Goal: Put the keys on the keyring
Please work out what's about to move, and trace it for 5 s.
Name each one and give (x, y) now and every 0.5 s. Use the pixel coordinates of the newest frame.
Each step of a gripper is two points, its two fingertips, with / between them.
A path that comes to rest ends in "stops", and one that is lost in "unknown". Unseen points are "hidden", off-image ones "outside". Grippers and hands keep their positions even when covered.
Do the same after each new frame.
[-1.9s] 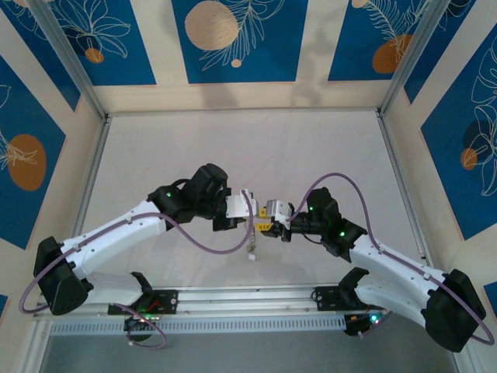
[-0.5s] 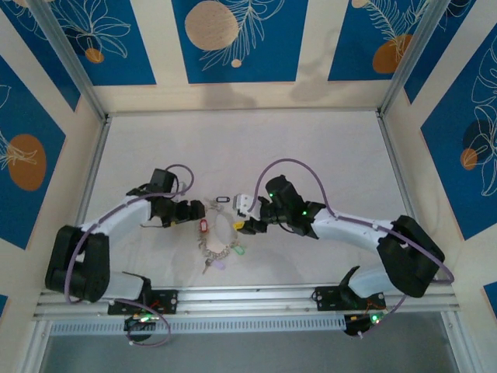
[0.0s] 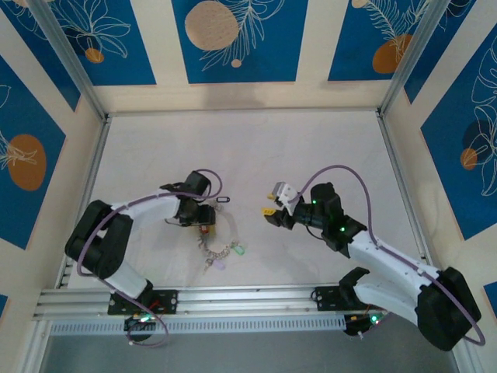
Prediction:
large metal keyring with tagged keys: (218, 235) (258, 246) (259, 246) (260, 246) stops
robot's left gripper: (197, 222)/(212, 222) (254, 220)/(267, 221) (202, 180)/(222, 177) (181, 193)/(201, 190) stops
robot's right gripper: (262, 209)/(268, 197) (292, 193)/(298, 189) (265, 198)/(272, 198) (252, 228)/(258, 228) (260, 240)/(267, 239) (257, 235)/(266, 235) (251, 244)/(261, 243) (252, 233)/(266, 233) (250, 242)/(263, 241) (237, 248)/(250, 248) (244, 237)/(256, 236)

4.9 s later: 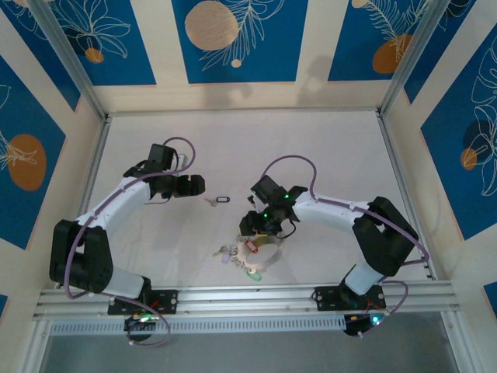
robot's right gripper: (244, 234)/(256, 233) (239, 248)/(252, 246) (242, 238)/(251, 237) (252, 225)/(258, 224) (260, 227)/(264, 226) (250, 226)/(254, 225) (250, 231)/(252, 231) (245, 235)/(249, 234) (243, 234)/(248, 232) (246, 231)/(252, 230) (247, 229)/(254, 229)

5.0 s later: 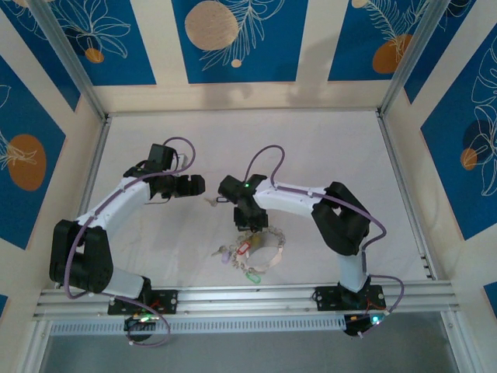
large metal keyring with tagged keys: (259, 250) (259, 250) (259, 251) (259, 252) (260, 255) (260, 255) (257, 249) (250, 237) (243, 227) (240, 223) (238, 219)
robot's left gripper: (181, 191)/(202, 188) (182, 191)/(202, 188) (182, 191)/(203, 188) (182, 191)/(203, 188) (182, 191)/(203, 188) (182, 191)/(203, 188) (187, 189)/(206, 188) (202, 179)/(215, 191) (221, 196)/(224, 208) (233, 207)/(234, 216) (236, 211)/(237, 219)
robot's right gripper: (247, 229)/(254, 229) (247, 226)/(252, 227) (248, 231)/(253, 231) (250, 232)/(253, 232) (253, 235)/(256, 235) (253, 235)/(254, 235) (249, 227)/(250, 227) (247, 212)/(248, 212) (241, 207)/(241, 206) (239, 207)/(239, 206) (236, 208)/(236, 208)

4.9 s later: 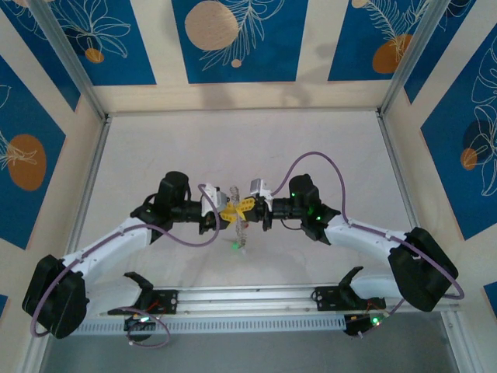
robot's right gripper: (236, 209)/(236, 208) (234, 210)/(234, 209) (234, 211)/(234, 210) (246, 213)/(247, 201) (246, 226)/(247, 212) (241, 227)/(241, 222) (242, 225)/(244, 213) (238, 221)/(239, 213) (237, 220)/(237, 220) (244, 223)/(244, 223) (241, 224)/(241, 223)

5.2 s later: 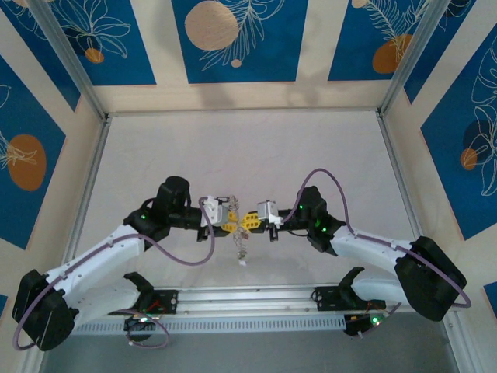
robot's left gripper: (237, 222)/(237, 227) (237, 223)/(237, 223) (235, 222)/(235, 222) (237, 222)/(237, 222) (236, 219)/(236, 229) (227, 212)/(229, 226) (236, 224)/(236, 234) (245, 223)/(245, 231) (243, 223)/(243, 223) (240, 224)/(240, 224) (240, 218)/(240, 218)

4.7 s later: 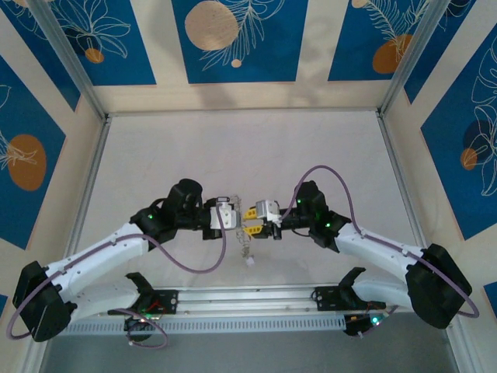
robot's left gripper: (240, 220)/(240, 220) (241, 218)/(241, 218) (242, 218)/(242, 224) (242, 222)/(242, 222) (238, 224)/(238, 224) (239, 219)/(239, 228) (240, 222)/(240, 226) (240, 223)/(239, 227) (239, 223)/(239, 229) (237, 227)/(237, 227) (227, 219)/(227, 219)
robot's right gripper: (244, 229)/(243, 219) (243, 223)/(243, 218) (243, 221)/(243, 220) (243, 224)/(243, 219) (242, 227)/(242, 222) (241, 224)/(241, 224) (243, 225)/(243, 225) (242, 225)/(241, 225) (240, 227)/(240, 226) (239, 229)/(239, 221) (241, 219)/(242, 206)

